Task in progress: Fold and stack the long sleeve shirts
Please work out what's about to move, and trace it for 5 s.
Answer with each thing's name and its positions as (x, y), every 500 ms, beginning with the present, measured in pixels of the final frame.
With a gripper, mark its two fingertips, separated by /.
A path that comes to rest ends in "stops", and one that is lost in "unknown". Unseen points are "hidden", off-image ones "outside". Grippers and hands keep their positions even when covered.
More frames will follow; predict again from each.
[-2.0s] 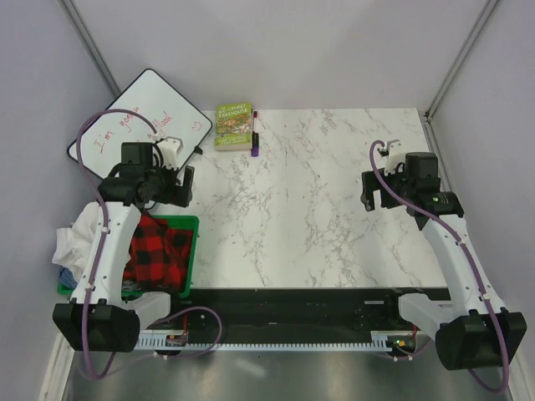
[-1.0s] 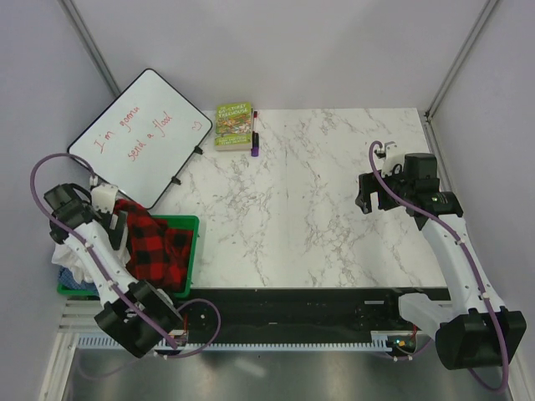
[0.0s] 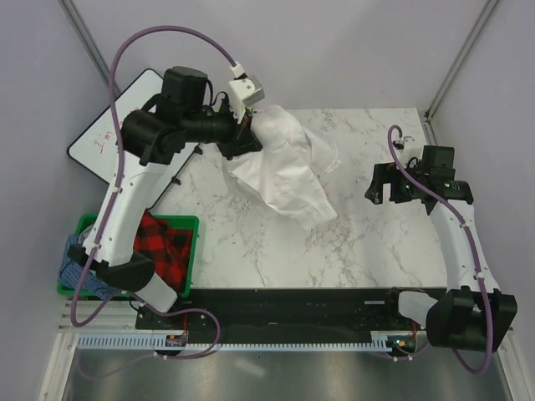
white long sleeve shirt: (283, 165) (251, 180) (284, 219) (284, 219) (284, 219) (286, 219) (264, 184) (308, 224) (311, 231) (311, 231) (307, 213)
robot's left gripper: (260, 145)/(260, 145) (261, 159)/(267, 164) (229, 166)/(248, 180) (220, 205)/(233, 212) (213, 220)/(223, 225) (222, 221)/(222, 221) (199, 152)/(199, 152) (332, 215)/(333, 223) (237, 216)/(246, 232) (235, 230)/(241, 245) (225, 205)/(225, 205)
robot's right gripper: (366, 194)/(391, 191) (367, 188)/(391, 184) (348, 202)/(367, 197) (305, 210)/(320, 199) (267, 212)/(276, 202) (276, 211)/(276, 211) (247, 152)/(247, 152) (354, 173)/(366, 166) (366, 220)/(377, 209) (332, 237)/(338, 229) (349, 190)/(349, 190)

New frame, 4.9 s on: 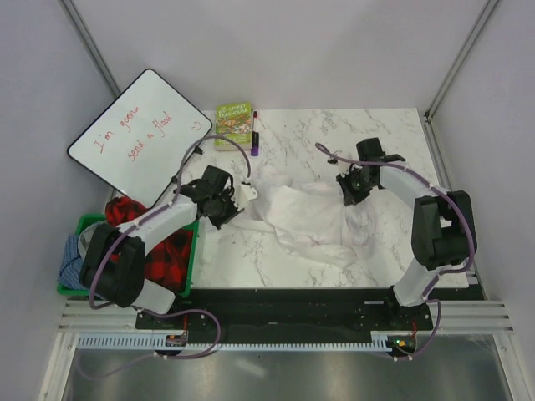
white long sleeve shirt: (306, 216) (314, 179) (304, 201) (295, 206) (294, 206) (294, 206) (304, 199) (315, 189) (329, 177) (338, 170) (334, 177)
robot's left gripper: (228, 220)/(228, 220) (206, 170)/(206, 170) (210, 208)/(210, 208) (215, 236)/(215, 236) (213, 242)/(213, 242) (214, 241)/(214, 241) (210, 243)/(210, 243) (208, 241)/(208, 241) (197, 201)/(197, 201) (197, 197)/(197, 197) (223, 229)/(223, 229)
robot's right gripper: (346, 203)/(346, 203) (371, 160)/(371, 160) (367, 186)/(378, 178) (316, 238)/(322, 228) (310, 228)/(317, 218) (307, 230)/(313, 220) (321, 186)/(321, 186) (385, 151)/(385, 151) (404, 126)/(404, 126) (413, 108)/(413, 108) (398, 96)/(398, 96)

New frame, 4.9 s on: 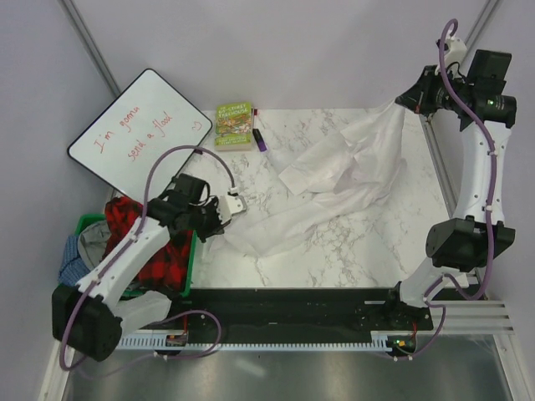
white long sleeve shirt: (334, 178) (333, 168) (329, 173) (326, 182) (325, 186) (322, 192) (322, 194) (327, 188) (332, 183) (335, 187) (341, 190)
robot's left gripper: (222, 230)/(222, 230) (225, 189)/(232, 199) (271, 169)/(282, 182) (296, 167)/(303, 177) (299, 173)/(299, 173) (286, 121)/(296, 137) (299, 163)/(302, 182) (307, 168)/(307, 168) (318, 107)/(328, 123) (289, 163)/(293, 173) (301, 201)/(300, 204)
robot's right gripper: (398, 99)/(398, 99) (391, 80)/(391, 80) (377, 100)/(377, 100) (374, 120)/(374, 120) (372, 134)/(372, 134) (370, 157)/(370, 157) (370, 159)/(370, 159) (370, 161)/(370, 161) (380, 147)/(380, 147) (392, 128)/(392, 128) (395, 128)/(395, 128)

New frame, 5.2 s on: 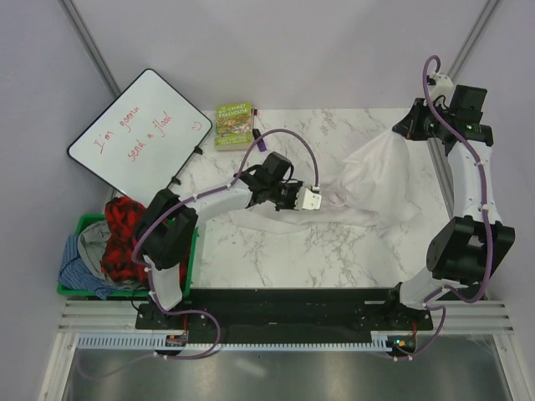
white long sleeve shirt: (343, 190) (343, 191) (341, 191) (336, 200) (314, 219) (310, 214) (311, 214) (313, 214) (314, 214) (324, 225) (314, 225)
robot's left gripper: (302, 203)/(302, 206) (299, 192)/(297, 201) (296, 195)/(296, 195) (276, 202)/(276, 202) (242, 215)/(242, 215) (243, 168)/(251, 176) (275, 185)/(286, 199) (284, 185)/(295, 201) (275, 189)/(275, 189) (234, 252)/(234, 252) (234, 253)/(234, 253)
robot's right gripper: (395, 128)/(395, 128) (393, 132)/(393, 132) (393, 133)/(393, 133) (403, 144)/(403, 144) (394, 183)/(394, 183) (390, 168)/(390, 168) (388, 167)/(388, 167) (388, 167)/(388, 167) (389, 165)/(389, 165) (392, 216)/(392, 216) (386, 225)/(386, 225)

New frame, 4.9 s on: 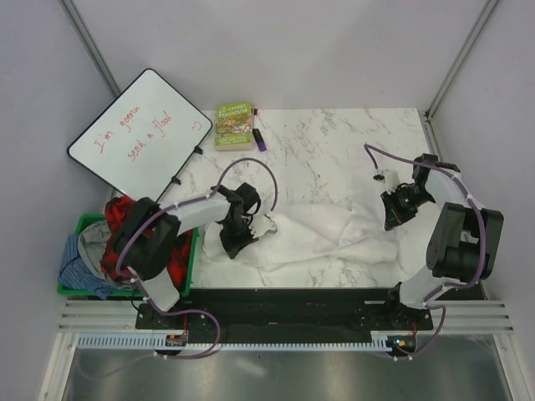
white long sleeve shirt: (311, 232) (334, 162) (329, 109) (311, 171) (311, 176) (308, 195) (308, 195) (308, 195) (307, 196) (301, 198) (303, 206)
robot's left gripper: (233, 256)/(233, 256) (257, 117)/(257, 117) (228, 92)/(228, 92) (226, 206)/(226, 206) (220, 219)/(220, 219) (218, 228)/(223, 246) (229, 204)/(238, 223) (229, 202)/(238, 220) (225, 196)/(235, 215) (213, 190)/(228, 204) (220, 197)/(231, 209)
robot's right gripper: (386, 228)/(386, 228) (414, 103)/(414, 103) (465, 77)/(465, 77) (406, 199)/(406, 199) (408, 219)/(408, 219) (404, 208)/(418, 196) (384, 156)/(398, 156) (385, 156)/(396, 155) (377, 170)/(377, 170) (299, 235)/(299, 235) (299, 217)/(308, 202)

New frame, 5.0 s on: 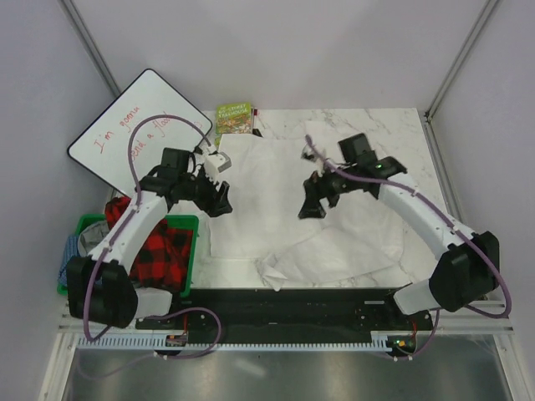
white long sleeve shirt: (303, 206) (304, 207) (307, 218) (308, 226) stops
robot's left gripper: (220, 197)/(232, 209) (237, 206)/(244, 215) (238, 242)/(243, 251) (229, 180)/(239, 191) (229, 179)/(242, 190) (225, 172)/(239, 183) (225, 164)/(238, 173) (228, 159)/(238, 166) (232, 164)/(232, 164) (231, 162)/(231, 162) (222, 164)/(236, 174)
robot's right gripper: (299, 217)/(308, 201) (359, 205)/(366, 201) (374, 240)/(379, 235) (377, 160)/(385, 157) (348, 149)/(357, 148) (347, 149)/(359, 147) (351, 151)/(351, 151) (367, 144)/(367, 144) (374, 147)/(374, 147) (379, 137)/(379, 137) (372, 140)/(388, 134)

